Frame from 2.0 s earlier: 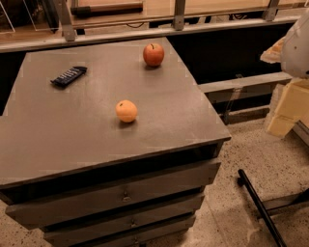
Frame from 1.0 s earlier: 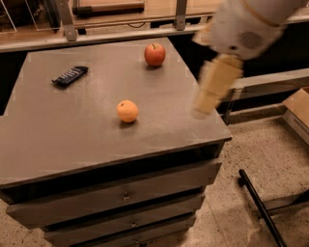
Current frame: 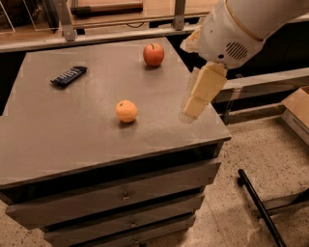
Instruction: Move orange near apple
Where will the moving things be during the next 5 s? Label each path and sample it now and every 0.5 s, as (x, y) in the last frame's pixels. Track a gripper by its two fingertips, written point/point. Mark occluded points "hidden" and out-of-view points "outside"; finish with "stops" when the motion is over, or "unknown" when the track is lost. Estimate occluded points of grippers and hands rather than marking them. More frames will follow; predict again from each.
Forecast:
orange: (127, 111) (127, 111) (127, 111) (127, 111) (127, 111) (127, 111) (127, 111) (126, 107) (126, 103) (128, 96) (135, 82)
robot gripper: (184, 120)/(181, 47) (159, 127)/(160, 66) (139, 127)/(145, 74) (131, 128)/(138, 77) (122, 131)/(131, 82) (115, 134)/(126, 88) (112, 133)/(123, 94) (113, 123)/(121, 93) (113, 113)/(119, 92) (115, 102)/(120, 87) (121, 88)/(126, 74)

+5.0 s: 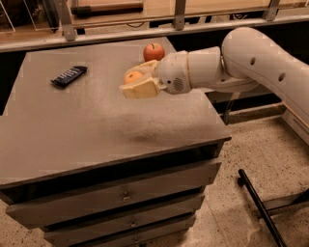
orange: (135, 82) (138, 81) (155, 64) (166, 52) (162, 55) (164, 55) (167, 55) (167, 57) (168, 60) (170, 62) (173, 63)
robot gripper: (121, 88)/(126, 74) (124, 87)/(130, 72) (140, 71)/(147, 56) (150, 59)/(159, 44) (147, 61)/(155, 47) (150, 59)/(160, 46) (153, 57)/(166, 45) (153, 60)/(167, 48) (155, 62)/(169, 50) (157, 64)/(172, 53) (160, 66)/(175, 54)

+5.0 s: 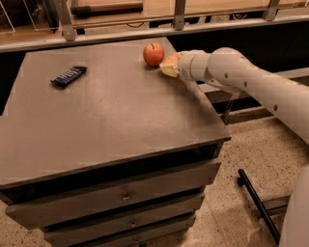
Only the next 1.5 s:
robot gripper: (160, 66)/(175, 54) (158, 67)/(176, 53) (155, 74)/(184, 50) (153, 80)/(192, 47)

